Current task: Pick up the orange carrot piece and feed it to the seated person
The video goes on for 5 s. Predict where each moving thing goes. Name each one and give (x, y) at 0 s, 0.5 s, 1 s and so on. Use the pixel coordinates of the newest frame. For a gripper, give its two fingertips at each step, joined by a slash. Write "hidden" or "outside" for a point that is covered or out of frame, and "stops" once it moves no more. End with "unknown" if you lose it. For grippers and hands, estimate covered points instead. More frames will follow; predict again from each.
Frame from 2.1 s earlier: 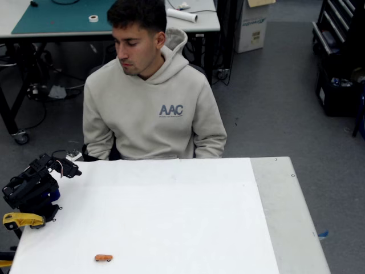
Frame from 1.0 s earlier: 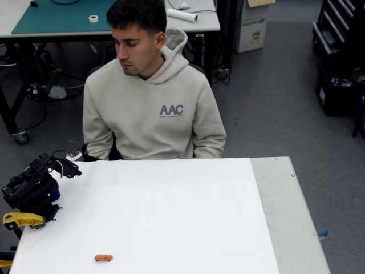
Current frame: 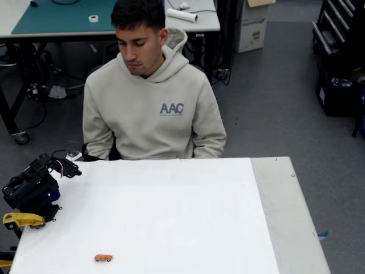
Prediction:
gripper: (82, 174)/(82, 174) (82, 174)/(82, 174) (82, 174)/(82, 174) (82, 174)/(82, 174) (81, 174)/(81, 174) (86, 165)/(86, 165) (101, 174)/(101, 174) (113, 194)/(113, 194) (118, 216)/(118, 216) (115, 236)/(115, 236) (107, 249)/(107, 249)

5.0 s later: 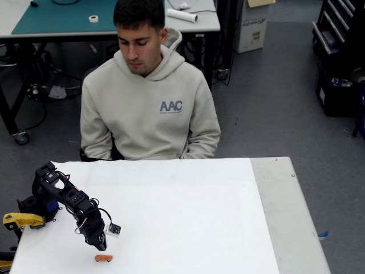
orange carrot piece: (104, 258) (104, 258) (104, 258) (104, 258) (104, 258) (104, 256) (110, 248) (127, 215) (144, 160) (142, 113) (135, 98)
gripper: (107, 249)/(107, 249) (108, 249)/(107, 249) (108, 249)/(104, 260) (106, 254)/(103, 264) (104, 256)/(100, 266) (103, 256)/(102, 260) (109, 251)/(108, 254) (130, 217)/(130, 220) (146, 158)/(147, 159) (144, 112)/(146, 112) (135, 96)/(135, 94)

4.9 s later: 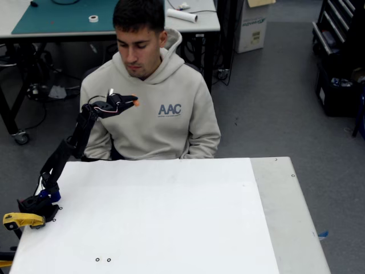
orange carrot piece: (135, 100) (133, 83) (132, 82) (132, 81) (131, 80) (131, 78) (131, 76) (132, 74) (133, 72) stops
gripper: (137, 100)/(137, 98) (136, 82)/(135, 80) (135, 79)/(134, 77) (135, 79)/(134, 77) (135, 79)/(134, 77) (135, 79)/(134, 77) (137, 80)/(133, 74) (140, 82)/(138, 79) (140, 83)/(140, 83) (150, 98)/(150, 98) (137, 95)/(137, 95)

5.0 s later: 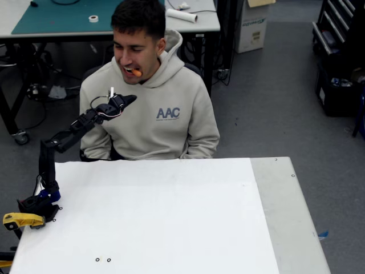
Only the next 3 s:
gripper: (137, 95)/(137, 95) (116, 103)/(116, 103) (93, 110)/(93, 110) (89, 131)/(89, 131) (89, 156)/(89, 156) (82, 172)/(82, 172) (82, 172)/(82, 172)

